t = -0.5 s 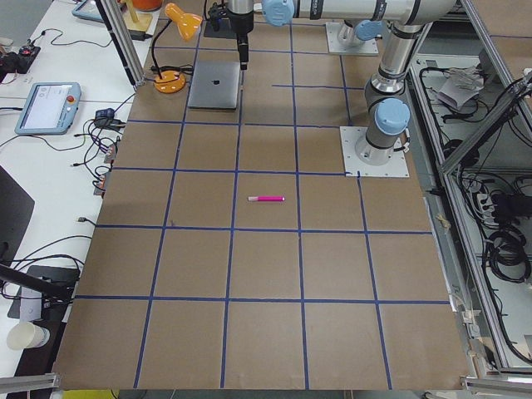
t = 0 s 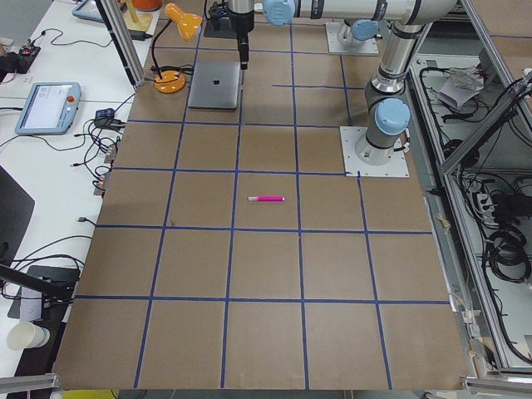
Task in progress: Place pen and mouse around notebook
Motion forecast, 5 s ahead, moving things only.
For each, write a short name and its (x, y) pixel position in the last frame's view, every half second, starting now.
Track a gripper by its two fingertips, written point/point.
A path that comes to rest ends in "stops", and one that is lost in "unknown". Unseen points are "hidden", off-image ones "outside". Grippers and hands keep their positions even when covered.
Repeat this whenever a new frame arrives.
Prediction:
pink pen: (266, 199) (266, 199) (266, 199) (266, 199) (266, 197) (266, 196) (264, 186) (258, 154) (253, 120) (257, 106) (261, 94)
white computer mouse: (262, 7) (262, 7) (262, 7) (262, 7) (259, 5) (257, 2) (249, 2) (231, 10) (225, 23) stops
right gripper: (244, 70)/(244, 65) (249, 113)/(249, 107) (254, 156)/(254, 149) (259, 198)/(259, 190) (261, 198)/(261, 192) (262, 199)/(262, 193) (262, 190)/(261, 184) (259, 157)/(256, 153) (256, 122)/(252, 119) (259, 107)/(255, 105) (264, 95)/(259, 93)
left gripper: outside outside outside (264, 12)/(263, 4) (261, 9)/(260, 3) (257, 6)/(257, 1) (248, 6)/(248, 1) (230, 14)/(230, 6) (223, 27)/(224, 20) outside outside

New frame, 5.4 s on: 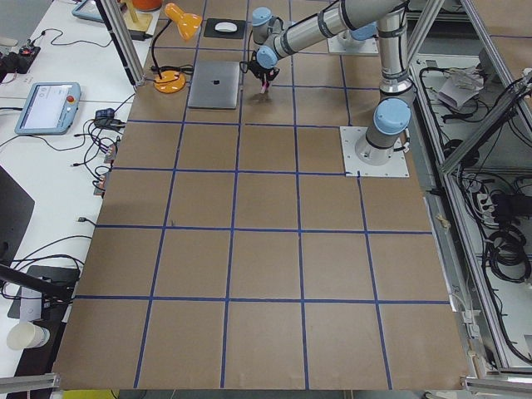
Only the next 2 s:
right gripper: (269, 85)/(263, 83) (268, 75)/(264, 71) (267, 67)/(266, 61) (262, 67)/(262, 62) (258, 68)/(258, 63)

